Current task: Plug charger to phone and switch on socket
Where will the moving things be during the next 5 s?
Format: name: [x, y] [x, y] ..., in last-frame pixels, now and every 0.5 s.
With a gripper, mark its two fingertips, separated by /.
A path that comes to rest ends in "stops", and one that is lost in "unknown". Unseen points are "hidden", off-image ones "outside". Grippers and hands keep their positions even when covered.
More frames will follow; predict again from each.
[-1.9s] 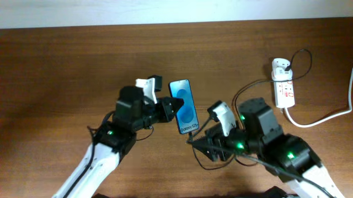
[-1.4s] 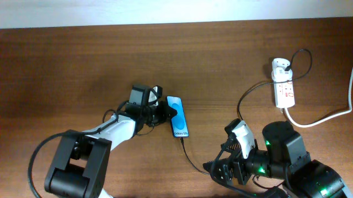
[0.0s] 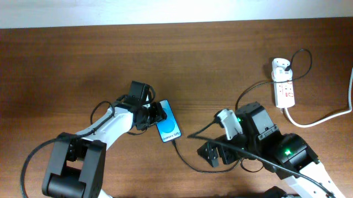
robot's left gripper: [154, 123]/[166, 117] [117, 142]/[139, 142] [91, 170]/[124, 181] [109, 132]/[137, 135] [106, 128]/[134, 129] stops
robot's right gripper: [198, 154]/[219, 143] [243, 127]/[243, 127] [286, 149]/[286, 149] [286, 124]/[287, 124] [297, 118]/[297, 118] [296, 86]/[296, 86] [292, 83]/[292, 83] [292, 81]/[292, 81] [289, 80]/[289, 80] [289, 81]/[289, 81] [298, 87]/[298, 87]

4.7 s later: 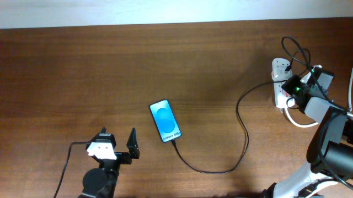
robot's right gripper: [288, 82]/[288, 82] [315, 87]/[315, 88] [289, 81]/[289, 81] [288, 81]/[288, 81] [296, 81]/[296, 81] [295, 80]/[296, 80] [290, 79]/[291, 79] [290, 79]/[290, 79] [289, 80]/[289, 80] [288, 80]/[288, 80] [285, 82]/[286, 82]

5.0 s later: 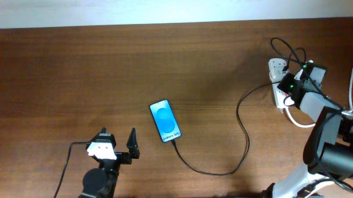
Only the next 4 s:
robot's left gripper: [106, 128]/[134, 128] [106, 128]/[134, 128] [106, 128]/[134, 128] [106, 128]/[134, 128] [106, 128]/[134, 128] [84, 126]/[115, 123] [88, 125]/[118, 124] stops
robot's right gripper: [285, 82]/[286, 82] [316, 75]/[322, 77] [281, 143]/[316, 151] [248, 118]/[274, 117] [249, 119]/[277, 118] stops

